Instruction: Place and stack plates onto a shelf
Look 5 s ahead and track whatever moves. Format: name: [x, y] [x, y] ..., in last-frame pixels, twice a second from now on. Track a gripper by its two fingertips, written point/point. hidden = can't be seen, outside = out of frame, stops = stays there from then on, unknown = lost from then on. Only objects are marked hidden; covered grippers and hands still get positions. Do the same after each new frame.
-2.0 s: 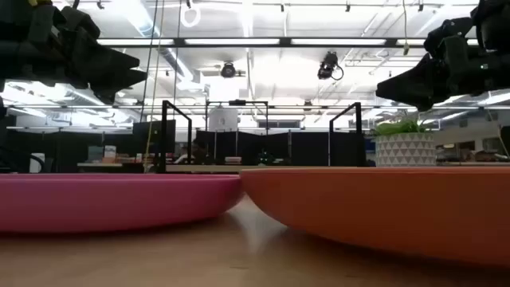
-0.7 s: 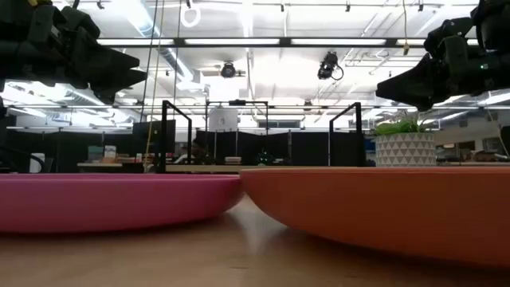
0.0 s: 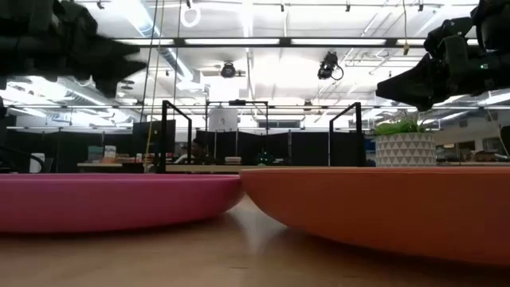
pale green plate: hidden hidden hidden hidden hidden [296, 166] [294, 152] [297, 150] [304, 158] stops
robot's left gripper: [148, 61]/[140, 47] [145, 35]/[137, 18] [148, 42]/[142, 24] [145, 33]/[140, 16] [143, 24]/[133, 5] [135, 13]/outside [136, 20]/outside [139, 24]/[125, 6] [139, 24]/[125, 6] stops
robot's right gripper: [376, 88]/[375, 94] [376, 55]/[372, 64] [355, 81]/[347, 85] [347, 161]/[336, 158] [340, 198]/[333, 194] [334, 166]/[333, 165] [305, 132]/[304, 132] [309, 164]/[309, 163] [312, 164]/[311, 164] [309, 163]/[308, 163] [309, 163]/[308, 161]

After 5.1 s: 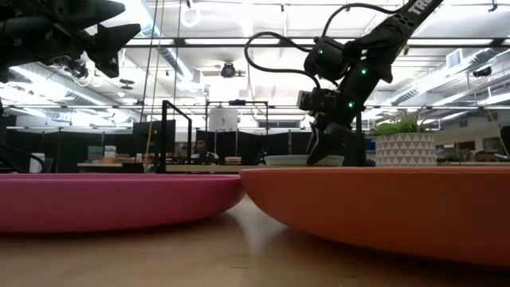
beige plate: hidden hidden hidden hidden hidden hidden [221, 129] [247, 92] [280, 138] [294, 150] [300, 154]
robot's right gripper: [309, 163]/[307, 160] [285, 137]/[281, 133] [246, 146]/[240, 142] [225, 184]/[218, 179] [228, 186]/[228, 186] [247, 185]/[247, 185] [264, 115]/[263, 115] [275, 81]/[274, 81] [286, 133]/[286, 133] [293, 148]/[293, 148] [297, 154]/[297, 154]

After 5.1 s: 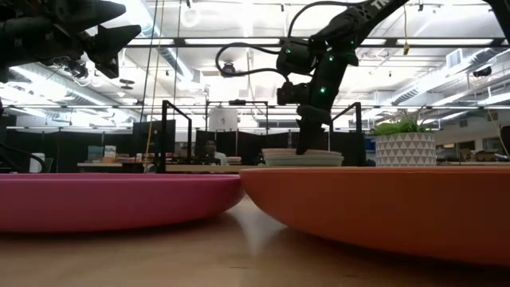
light orange plate: hidden hidden hidden hidden hidden hidden hidden hidden hidden [298, 150] [282, 123]
robot's left gripper: [140, 29]/[126, 11] [140, 29]/[126, 11] [140, 29]/[126, 11] [140, 29]/[126, 12] [143, 60]/[131, 45] [147, 55]/[135, 44] [146, 58]/[134, 48] [146, 59]/[134, 48] [146, 59]/[134, 48] [147, 52]/[135, 41] [149, 30]/[138, 17]
robot's right gripper: [299, 155]/[299, 155] [301, 154]/[301, 154] [302, 152]/[302, 152] [289, 133]/[287, 133] [289, 140]/[288, 141] [363, 160]/[363, 159] [403, 190]/[404, 188] [391, 192]/[391, 191] [351, 178]/[351, 178] [308, 131]/[308, 131] [292, 116]/[292, 116]

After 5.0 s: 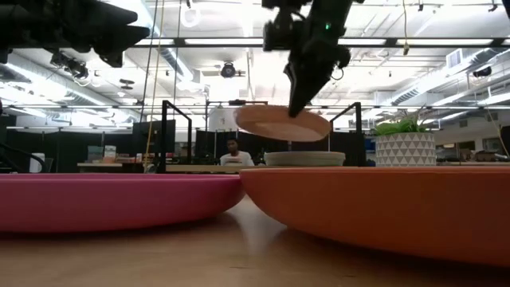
light orange plate: [282, 123] [295, 131] [305, 148] [306, 150] [306, 152] stops
robot's right gripper: [292, 116]/[292, 116] [298, 128]/[298, 128] [308, 148]/[308, 148] [305, 151]/[305, 151] [306, 144]/[305, 144] [302, 138]/[302, 138] [307, 151]/[306, 148] [311, 153]/[310, 150] [304, 147]/[303, 144] [282, 122]/[280, 124] [409, 122]/[401, 128]

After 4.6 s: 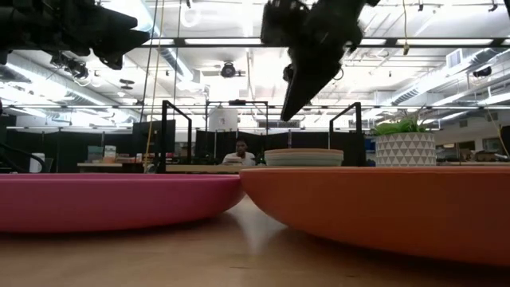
blue plate: hidden hidden hidden hidden [496, 130] [427, 130] [340, 130] [254, 130] [237, 103] [238, 79] [249, 86]
dark orange plate: [394, 211] [394, 211] [394, 211] [383, 212] stops
robot's left gripper: [149, 35]/[137, 22] [149, 36]/[137, 23] [149, 37]/[137, 24] [149, 37]/[137, 24] [149, 37]/[137, 24] [149, 36]/[137, 24] [149, 37]/[137, 24] [149, 40]/[137, 27] [149, 34]/[137, 19] [157, 40]/[152, 26] [186, 51]/[183, 53]
robot's right gripper: [288, 116]/[285, 119] [448, 120]/[436, 126] outside outside outside [376, 116]/[376, 116] [281, 126]/[281, 126] [255, 129]/[255, 129] [243, 118]/[243, 118] [250, 84]/[250, 84] [261, 93]/[262, 93]

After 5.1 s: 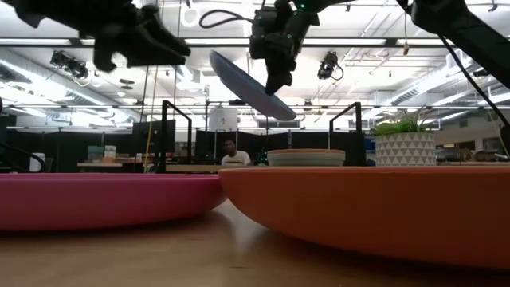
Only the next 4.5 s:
blue plate: [252, 87] [253, 97] [249, 93] [246, 88] [241, 84] [212, 119] [215, 132] [218, 144] [222, 157] [222, 157]
robot's left gripper: [192, 52]/[187, 61] [222, 56]/[214, 80] [226, 79]/[217, 97] [224, 84]/[219, 93] [223, 84]/[222, 92] [232, 111]/[233, 118] [234, 141]/[235, 147] [240, 142]/[241, 153] [252, 112]/[254, 121] [209, 113]/[199, 105]
robot's right gripper: [265, 94]/[265, 94] [268, 103]/[268, 103] [266, 100]/[266, 100] [262, 92]/[263, 97] [276, 52]/[278, 58] [272, 30]/[273, 37] [275, 19]/[275, 26] [276, 21]/[277, 28] [285, 20]/[285, 27] [294, 41]/[291, 48]

